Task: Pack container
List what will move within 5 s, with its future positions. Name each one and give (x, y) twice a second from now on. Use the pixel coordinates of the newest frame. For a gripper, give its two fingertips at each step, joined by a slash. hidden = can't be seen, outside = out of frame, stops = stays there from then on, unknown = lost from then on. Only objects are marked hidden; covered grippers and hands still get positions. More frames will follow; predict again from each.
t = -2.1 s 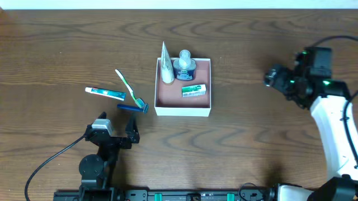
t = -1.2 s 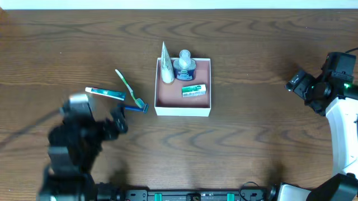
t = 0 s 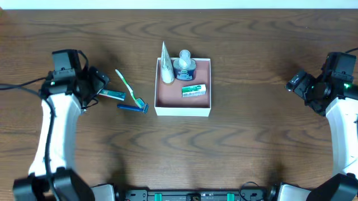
teal toothpaste tube: (105, 93) (105, 93) (105, 93) (101, 99) (105, 95) (99, 70) (135, 69) (186, 84) (188, 98) (189, 101) (189, 101)
robot's left gripper: (85, 101)/(101, 79) (94, 109)/(107, 91) (96, 107)/(108, 91) (100, 105)/(106, 97) (106, 101)/(107, 99) (102, 72)/(104, 71) (151, 74)/(153, 75) (186, 82)/(188, 84) (178, 76)/(185, 92) (167, 72)/(189, 95) (109, 78)/(139, 72)

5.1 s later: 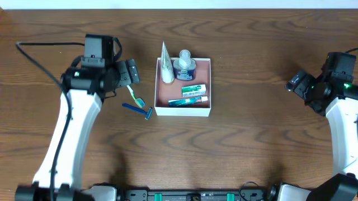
green and white toothbrush: (130, 89) (130, 89) (130, 89) (129, 89) (127, 89) (125, 86) (112, 61) (177, 70) (194, 85) (189, 93) (187, 99)
robot's left gripper: (105, 79)/(133, 70) (111, 94)/(135, 85) (116, 97)/(139, 88) (119, 98)/(139, 90) (128, 97)/(130, 97) (128, 100)/(128, 100) (119, 67)/(119, 67) (180, 88)/(180, 88) (182, 92)/(183, 93) (171, 85)/(176, 100) (177, 77)/(184, 102)

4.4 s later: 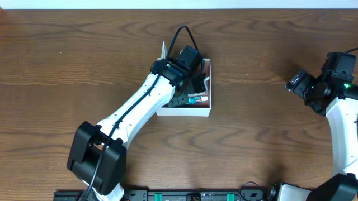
green and white toothbrush: (189, 92) (188, 98) (186, 104) (186, 105) (186, 105) (189, 105) stops
blue razor: hidden hidden (135, 113) (135, 113) (135, 113) (135, 113) (136, 113) (138, 111) (133, 94) hidden hidden
robot's left gripper: (174, 92)/(175, 95) (174, 79)/(181, 103) (146, 74)/(173, 95) (108, 107)/(138, 99) (126, 118)/(149, 105) (130, 120)/(151, 106) (133, 118)/(142, 112) (137, 115)/(138, 115) (137, 92)/(137, 91) (191, 92)/(192, 92) (185, 80)/(204, 97)

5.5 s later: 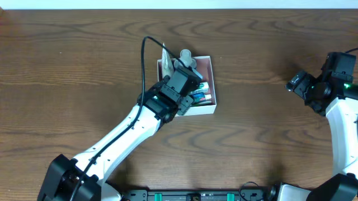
robot's left gripper: (170, 85)/(186, 97) (174, 96)/(175, 96) (170, 103)/(170, 103) (167, 104)/(167, 104) (161, 104)/(161, 104) (160, 104)/(160, 104) (158, 102)/(159, 102) (151, 97)/(154, 97) (114, 111)/(147, 108) (85, 124)/(121, 122) (61, 124)/(97, 113)

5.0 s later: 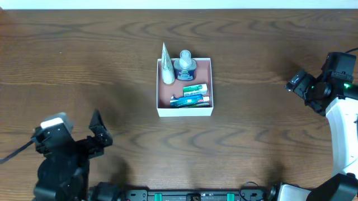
robot's left gripper: (61, 123)/(96, 112) (83, 102)/(114, 98) (94, 102)/(125, 104) (94, 106)/(124, 107) (103, 111)/(132, 112) stops
robot's right gripper: (292, 84)/(315, 102) (292, 84)/(315, 102) (292, 84)/(315, 102) (292, 84)/(315, 102) (292, 84)/(315, 102) (292, 84)/(315, 102) (292, 84)/(315, 102) (292, 84)/(315, 102) (292, 84)/(315, 102) (296, 77)/(321, 95) (287, 85)/(318, 98)

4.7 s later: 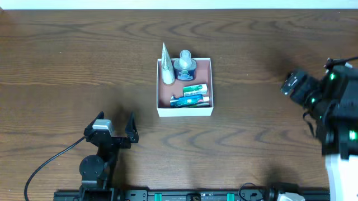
robot's right gripper: (290, 74)/(317, 90) (294, 84)/(326, 97) (282, 93)/(313, 98) (276, 104)/(309, 103) (266, 107)/(297, 104) (260, 110)/(290, 108) (256, 114)/(285, 111) stops

